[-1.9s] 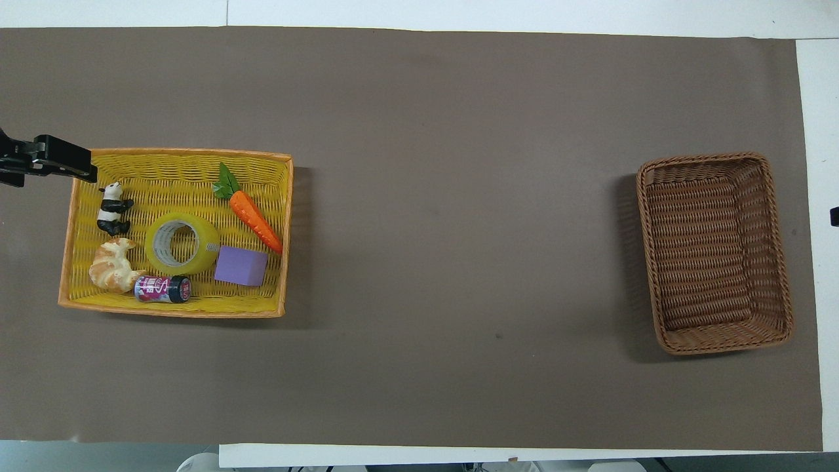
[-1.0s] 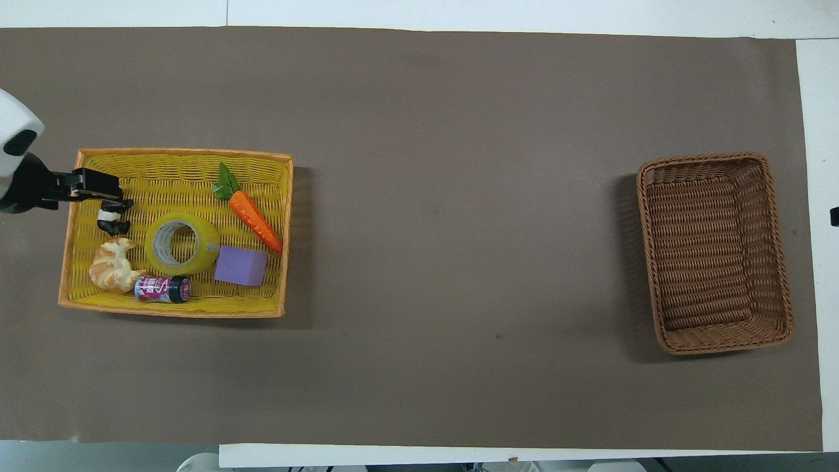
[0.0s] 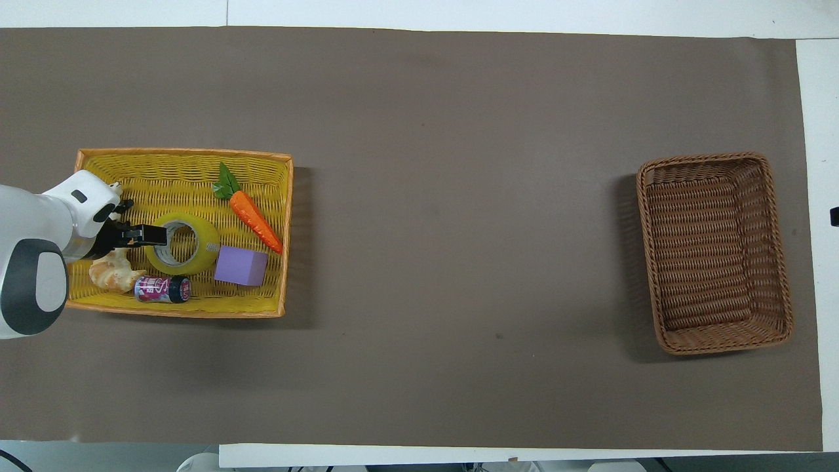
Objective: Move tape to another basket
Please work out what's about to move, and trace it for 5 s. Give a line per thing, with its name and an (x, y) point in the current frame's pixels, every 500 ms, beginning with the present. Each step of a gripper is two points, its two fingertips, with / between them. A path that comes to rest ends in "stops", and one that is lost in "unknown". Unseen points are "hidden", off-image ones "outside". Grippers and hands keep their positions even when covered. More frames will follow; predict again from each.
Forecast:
yellow tape roll: (182, 243) (182, 243) (182, 243) (182, 243) (182, 243) (185, 242) (183, 222) (224, 188) (336, 181) (377, 177) (378, 177)
robot's left gripper: (161, 236)/(113, 241) (167, 240)/(119, 244) (176, 241)/(128, 244) (181, 241)/(135, 244) (188, 241)/(142, 244) (181, 241)/(156, 242) (170, 228)/(159, 229) (210, 176)/(198, 177) (340, 185)/(328, 187) (365, 181)/(353, 184) (364, 181)/(352, 184)
robot's right gripper: outside outside outside outside outside outside outside outside outside outside/(835, 231) (759, 223)/(730, 218)

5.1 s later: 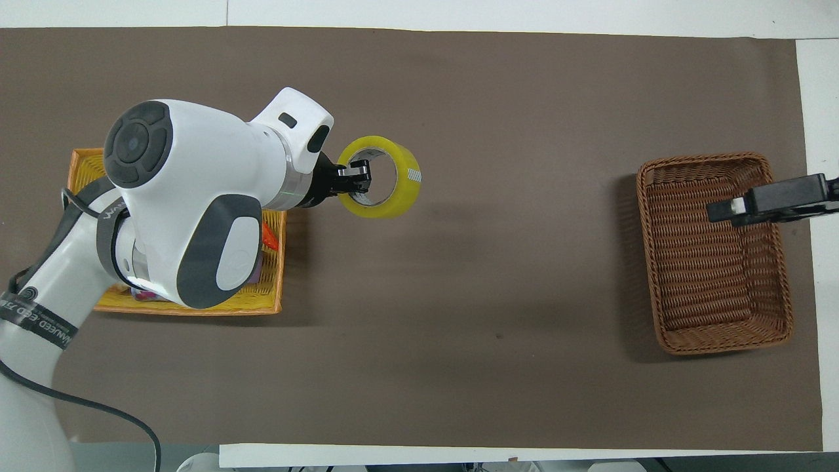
yellow tape roll: (378, 177) (379, 177) (380, 178) (380, 178) (380, 179) (380, 180) (381, 180) (381, 180) (380, 180) (414, 182) (500, 190)
robot's left gripper: (363, 181)/(352, 184) (364, 182)/(353, 185) (365, 182)/(353, 185) (365, 183)/(353, 185) (366, 184)/(354, 186) (366, 184)/(354, 186) (366, 184)/(354, 186) (366, 183)/(354, 186) (366, 184)/(354, 186) (370, 181)/(334, 188) (243, 145)/(188, 164)
robot's right gripper: (737, 218)/(714, 213) (584, 186)/(574, 176) (491, 183)/(474, 173) (449, 185)/(429, 172) (434, 184)/(411, 169) (423, 187)/(399, 173) (419, 186)/(397, 173) (414, 183)/(399, 174) (413, 183)/(398, 175) (414, 183)/(400, 175) (500, 186)/(490, 179)

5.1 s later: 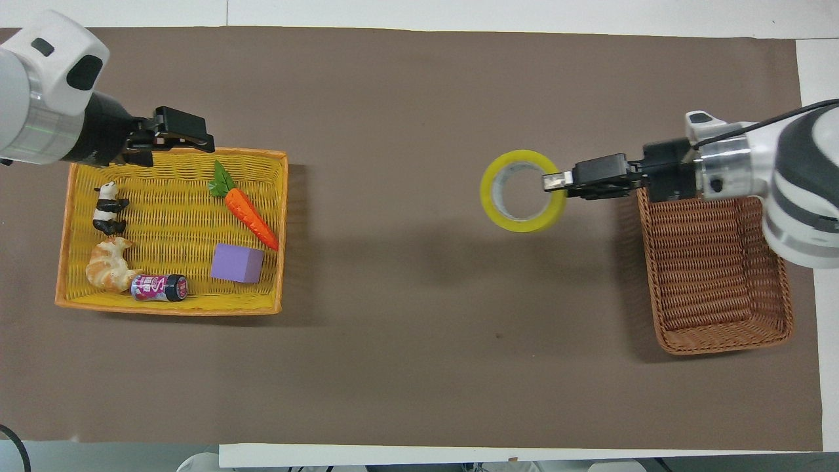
yellow tape roll: (523, 191) (696, 231) (720, 238) (710, 250) (701, 261) (702, 259) stops
robot's left gripper: (207, 142)/(150, 156) (104, 158)/(43, 159) (80, 165)/(15, 165) (83, 166)/(19, 165) (89, 172)/(26, 172) (90, 176)/(27, 175) (81, 175)/(18, 177) stops
robot's right gripper: (549, 190)/(542, 183) (715, 229)/(722, 223) (738, 233)/(745, 231) (730, 243)/(735, 245) (722, 254)/(726, 256) (729, 250)/(735, 254) (746, 236)/(746, 244) (773, 211)/(754, 227) (807, 205)/(754, 214) outside/(783, 201) outside/(781, 208)

